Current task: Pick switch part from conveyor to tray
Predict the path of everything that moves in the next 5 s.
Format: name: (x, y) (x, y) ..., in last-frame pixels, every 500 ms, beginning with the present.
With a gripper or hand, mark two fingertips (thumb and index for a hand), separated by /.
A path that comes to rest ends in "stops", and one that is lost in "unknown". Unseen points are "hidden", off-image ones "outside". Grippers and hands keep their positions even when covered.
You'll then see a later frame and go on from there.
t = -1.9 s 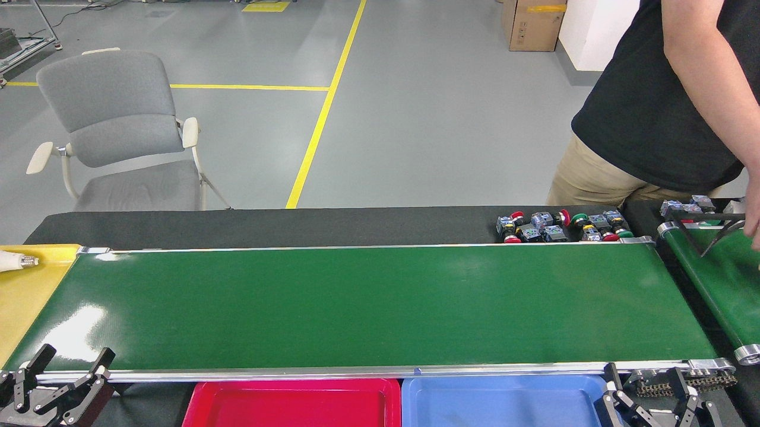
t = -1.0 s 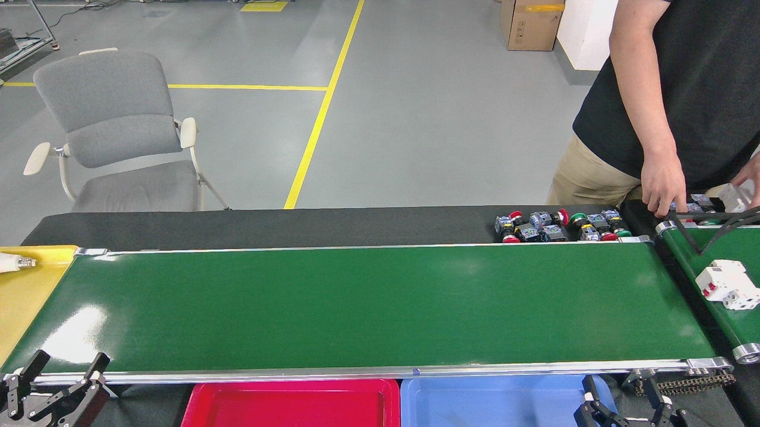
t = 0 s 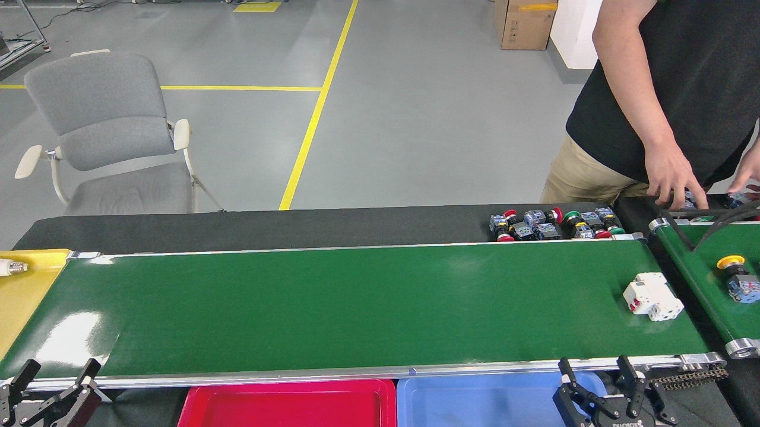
white circuit breaker: (653, 297) (626, 297) (600, 298) (570, 287) (540, 285) (544, 366) (529, 417) (521, 424) (520, 425) hidden hidden
yellow push-button switch: (739, 280) (689, 284) (636, 295) (615, 287) (589, 280) (557, 278) (535, 280) (518, 283) (496, 283) (470, 269) (443, 266)
red push-button switch: hidden (743, 272) (707, 273) (649, 281) (614, 284) (583, 282) (560, 284) (543, 288) (520, 289) (491, 281) (465, 278)
white circuit breaker: hidden hidden (758, 270) (737, 274) (685, 281) (644, 283) (623, 286) (607, 291) (585, 293) (557, 293) (528, 292)
green push-button switch: hidden hidden hidden hidden (758, 291) (739, 290) (688, 310) (656, 325) (632, 327) (605, 327) (575, 326)
green push-button switch: hidden hidden hidden hidden (758, 266) (740, 266) (710, 275) (677, 292) (649, 299) (620, 299) (592, 298)
red push-button switch: hidden hidden hidden hidden hidden hidden (750, 272) (740, 279) (674, 294) (642, 295) (613, 295)
green push-button switch: hidden hidden hidden hidden hidden hidden hidden (758, 266) (747, 272) (728, 279) (652, 299)
red push-button switch: hidden hidden hidden hidden hidden hidden hidden hidden hidden (745, 273) (699, 293)
green push-button switch: hidden hidden hidden hidden hidden hidden hidden hidden hidden (749, 251) (735, 263)
hand on the left: (691, 197)/(704, 209) (695, 193)/(702, 208) outside (590, 190)/(578, 212) (607, 201)/(581, 219) outside (591, 181)/(582, 193) (572, 206)/(563, 225) (577, 223)/(548, 235) (588, 219)/(563, 227) (663, 160)/(657, 190)
hand on the right: (730, 191)/(750, 196) (722, 192)/(742, 195) outside (639, 177)/(652, 215) (623, 187)/(627, 225) outside (755, 177)/(759, 181) (671, 188)/(666, 205) (585, 220)/(567, 240) (603, 210)/(592, 224) (699, 168)/(697, 184)
robot's left gripper: (40, 364)/(95, 365) (35, 346)/(91, 347) (35, 344)/(91, 344) (33, 332)/(90, 333) (33, 337)/(90, 337) (29, 349)/(86, 348) (34, 362)/(91, 364) (34, 371)/(92, 372) (28, 374)/(89, 371) (37, 374)/(97, 372) (38, 373)/(97, 371)
robot's right gripper: (622, 361)/(567, 363) (639, 326)/(586, 326) (630, 318)/(579, 319) (596, 291)/(548, 293) (537, 279)/(527, 280) (548, 362)/(520, 383) (605, 372)/(555, 378) (590, 322)/(537, 322) (536, 298)/(488, 303) (492, 271)/(463, 275) (463, 267)/(459, 268)

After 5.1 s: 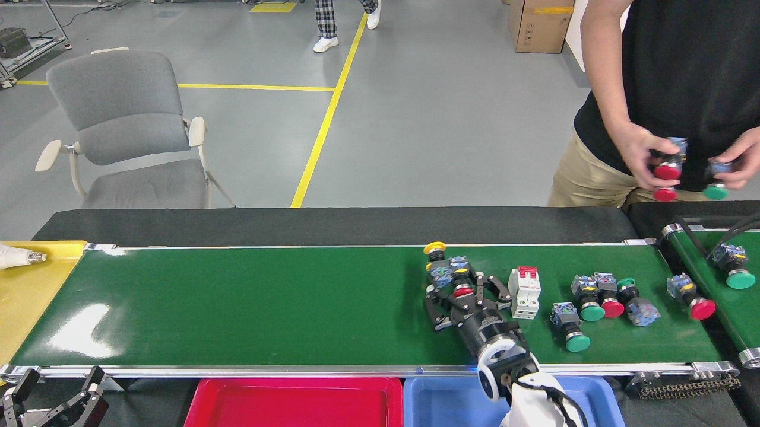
yellow push-button switch: (438, 266) (352, 402) hidden hidden hidden hidden hidden hidden hidden hidden hidden
red push-button switch: (461, 278) (383, 392) (355, 411) (355, 411) (357, 410) (357, 411) (355, 411) (349, 412) (349, 412) (351, 411) (357, 408)
white circuit breaker: (524, 292) (497, 293) (464, 292) (444, 293) (422, 293) (395, 294) (367, 294) (334, 296) (309, 297) (285, 297) (259, 289)
green push-button switch: (570, 326) (543, 327) (508, 325) (487, 326) (473, 324) (418, 342) (351, 399) (324, 425) (323, 425) (325, 424) (332, 422)
green push-button switch: (588, 298) (562, 298) (528, 297) (508, 298) (487, 297) (462, 297) (434, 298) (401, 298) (377, 298) (352, 298) (330, 298)
red push-button switch: (608, 295) (582, 295) (549, 293) (530, 295) (509, 295) (483, 295) (455, 295) (422, 295) (397, 295) (372, 295) (351, 294)
green push-button switch: (638, 302) (608, 304) (574, 302) (555, 303) (532, 304) (505, 304) (478, 304) (445, 304) (419, 304) (395, 304) (372, 304)
red push-button switch: (690, 297) (648, 304) (613, 302) (594, 304) (572, 306) (546, 306) (518, 306) (484, 304) (458, 305) (434, 305) (411, 285)
green push-button switch: (733, 266) (694, 272) (650, 295) (629, 303) (608, 304) (581, 305) (553, 305) (519, 303) (493, 302) (468, 302) (447, 301)
red push-button switch: hidden hidden hidden (752, 289) (724, 297) (686, 317) (653, 324) (618, 319) (592, 319) (566, 320) (543, 322)
red push-button switch: hidden hidden hidden (749, 314) (715, 341) (678, 359) (645, 361) (609, 357) (582, 356) (553, 358) (528, 360)
red push-button switch: hidden hidden hidden hidden (755, 272) (738, 275) (688, 276) (639, 271) (614, 270) (592, 271) (573, 275)
green push-button switch: hidden hidden hidden hidden hidden hidden (750, 278) (721, 274) (653, 286) (624, 293) (605, 296)
hand on the left: (677, 149)/(674, 184) (740, 232)/(748, 252) (652, 182)/(644, 200) (603, 179)/(589, 192) (607, 190)/(591, 209) (615, 193)/(595, 217) (619, 193)/(595, 215) (603, 195)/(575, 211) (599, 199)/(568, 211) (602, 200)/(570, 212) (608, 204)/(577, 213)
hand on the right: (716, 160)/(716, 177) outside outside outside (743, 186)/(755, 192) (748, 195)/(748, 206) (747, 202)/(748, 212) (732, 198)/(738, 206) (729, 196)/(735, 205) (732, 199)/(737, 206) (740, 203)/(745, 211)
robot's left gripper: (37, 373)/(97, 371) (41, 370)/(101, 369) (65, 370)/(121, 373) (75, 371)/(130, 376) (76, 371)/(130, 376) (76, 371)/(130, 376) (112, 357)/(162, 368) (220, 336)/(267, 353) (257, 321)/(303, 337) (259, 307)/(302, 319) (270, 294)/(270, 294)
robot's right gripper: (450, 271)/(445, 272) (380, 364)/(352, 416) (503, 335)/(454, 348) (549, 336)/(496, 333) (488, 315)/(471, 316) (445, 327)/(438, 328) (358, 391)/outside (535, 356)/(484, 362) (528, 310)/(476, 312) (482, 314)/(433, 323) (458, 293)/(414, 302)

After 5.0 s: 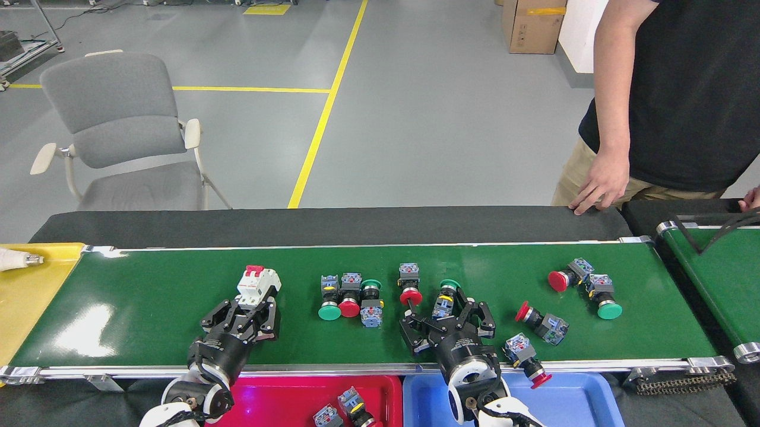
white circuit breaker: hidden hidden (523, 423) (515, 420) (510, 418) (508, 418) (509, 419) hidden hidden (508, 416) (495, 412)
red push-button switch: (357, 408) (366, 407) hidden hidden hidden (346, 412) (349, 411) (348, 409) (351, 409) (348, 410) (336, 410)
white circuit breaker: (256, 288) (248, 276) (258, 306) (325, 373) (362, 409) hidden hidden hidden hidden hidden hidden
green push-button switch: (332, 422) (339, 422) (337, 422) hidden hidden (326, 424) (332, 425) (330, 423) (334, 423) (329, 423) (316, 423)
green push-button switch: (329, 298) (314, 295) (283, 297) (248, 302) (214, 308) (181, 313) (159, 310) (134, 311) (111, 309) (81, 312) (30, 331)
red push-button switch: (349, 294) (336, 293) (305, 296) (270, 300) (236, 304) (204, 308) (182, 306) (156, 307) (134, 306) (111, 300) (76, 305)
green push-button switch: (370, 304) (356, 302) (325, 304) (291, 308) (257, 313) (224, 317) (202, 314) (175, 315) (152, 314) (123, 314) (83, 324)
red push-button switch: (410, 283) (399, 281) (368, 284) (334, 287) (301, 290) (270, 293) (250, 292) (224, 292) (201, 292) (173, 295) (129, 307)
green push-button switch: (445, 301) (412, 329) (355, 386) (330, 398) (315, 406) (314, 409) (319, 407) (318, 406) (320, 405) (317, 406) (304, 408)
red push-button switch: (541, 323) (526, 326) (493, 325) (458, 324) (424, 324) (392, 326) (367, 327) (339, 327) (314, 328) (283, 331) (238, 340)
red push-button switch: (526, 361) (508, 364) (474, 364) (439, 364) (406, 365) (375, 368) (348, 367) (319, 368) (291, 369) (258, 372) (211, 385)
red push-button switch: (571, 275) (559, 280) (530, 279) (496, 276) (463, 274) (433, 275) (412, 278) (387, 278) (364, 278) (336, 280) (294, 286)
green push-button switch: (603, 297) (590, 302) (559, 301) (525, 297) (491, 295) (460, 296) (438, 299) (411, 299) (376, 315) (305, 378) (256, 411)
hand on the left: (608, 204)/(577, 213) (622, 210)/(591, 218) (614, 208)/(584, 216) (599, 201)/(569, 211) (587, 197)/(557, 208) (580, 196)/(552, 207) (589, 199)/(559, 209) (587, 199)/(558, 209) (592, 199)/(563, 211) (586, 198)/(557, 209) (563, 192)/(535, 203)
hand on the right: (741, 203)/(746, 211) outside outside outside (716, 193)/(724, 200) (709, 190)/(717, 197) (718, 193)/(725, 202) (716, 194)/(724, 201) (723, 196)/(730, 203) (716, 193)/(724, 200) (686, 183)/(696, 189)
robot's left gripper: (267, 291)/(267, 291) (256, 282)/(256, 282) (244, 282)/(245, 283) (291, 357)/(293, 358) outside (369, 421)/outside (95, 371)/(150, 377) (85, 328)/(136, 331) (120, 332)/(166, 338) (95, 324)/(143, 322) (73, 327)/(90, 324)
robot's right gripper: (454, 292)/(415, 300) (426, 304)/(425, 304) (370, 372)/(326, 413) (541, 303)/(487, 307) (640, 304)/(581, 296) (637, 302)/(579, 300) (511, 302)/(464, 316) (433, 289)/(393, 302) (397, 299)/(395, 300) (319, 377)/outside (412, 301)/(366, 328)

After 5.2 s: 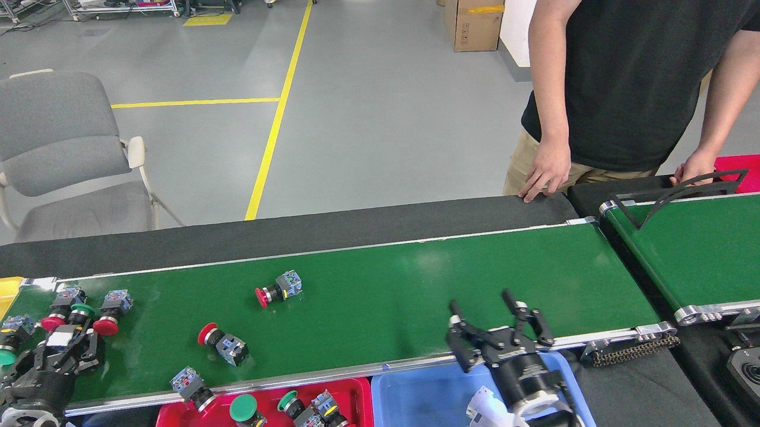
white circuit breaker: (489, 410) (494, 412) (495, 413) (496, 413) (498, 414) (495, 413) (498, 415) (505, 418) (505, 418) (510, 419) (518, 421)
red push-button switch: (330, 410) (331, 413) (331, 414) (332, 414) (335, 414) (332, 414) (335, 413) (341, 412) (342, 413) (346, 412) (355, 410)
green push-button switch: (311, 422) (311, 423) (311, 425) (312, 424) (315, 424) (312, 424) (315, 423) (322, 422) (322, 422) (327, 422) (336, 421)
green push-button switch: (11, 339) (0, 334) hidden hidden hidden hidden hidden hidden hidden hidden (14, 297)
red push-button switch: (63, 308) (41, 312) (16, 315) (1, 312) hidden hidden hidden (1, 314) (1, 315) (6, 316) (15, 318)
green push-button switch: (69, 329) (113, 361) (187, 425) (182, 426) hidden hidden hidden hidden hidden hidden hidden
red push-button switch: (113, 312) (128, 312) (104, 315) (77, 318) (54, 318) (18, 324) (1, 327) hidden hidden hidden hidden
green push-button switch: (298, 409) (298, 410) (298, 412) (300, 411) (302, 411) (299, 411) (302, 410) (309, 409) (310, 409) (314, 408) (323, 406)
red push-button switch: (222, 344) (199, 347) (171, 352) (143, 355) (116, 356) (83, 361) (96, 362) (152, 404) hidden hidden hidden
red push-button switch: (195, 390) hidden hidden hidden (189, 426) (186, 426) (190, 425) (200, 423) (202, 423) (210, 420) (222, 415)
red push-button switch: (279, 288) (259, 292) (234, 295) (209, 298) (185, 300) (152, 304) (130, 305) (114, 300) (86, 303) (70, 300) (71, 289)
green push-button switch: (247, 413) (247, 414) (247, 415) (248, 415) (251, 414) (247, 415) (251, 413) (259, 410) (259, 411) (265, 409) (274, 406)
hand on the left: (553, 190)/(526, 200) (556, 190)/(527, 200) (557, 191)/(530, 202) (559, 191)/(532, 202) (563, 192)/(536, 203) (559, 191)/(531, 202) (563, 192)/(536, 202) (576, 192)/(548, 205) (557, 171)/(530, 195) (450, 137)/(440, 150) (407, 120)/(400, 129)
hand on the right: (673, 179)/(684, 185) (676, 179)/(685, 186) (678, 180)/(688, 187) (681, 181)/(690, 188) (688, 183)/(697, 190) (680, 180)/(689, 188) (686, 183)/(695, 190) (701, 187)/(710, 194) (674, 179)/(684, 186) (549, 156)/(557, 163) (499, 154)/(505, 165)
robot's left gripper: (75, 327)/(81, 326) (120, 358)/(127, 359) outside (65, 408)/(123, 412) (82, 368)/(137, 372) (63, 370)/(116, 368) (92, 353)/(96, 352) (135, 412)/outside (93, 416)/outside (53, 387)/(111, 388) (60, 383)/(117, 383)
robot's right gripper: (499, 293)/(451, 304) (579, 306)/(527, 305) (583, 311)/(530, 311) (566, 349)/(513, 356) (558, 332)/(505, 341) (540, 331)/(489, 344) (538, 332)/(487, 344) (548, 332)/(496, 343) (550, 330)/(498, 341) (569, 352)/(515, 356) (590, 362)/(534, 363)

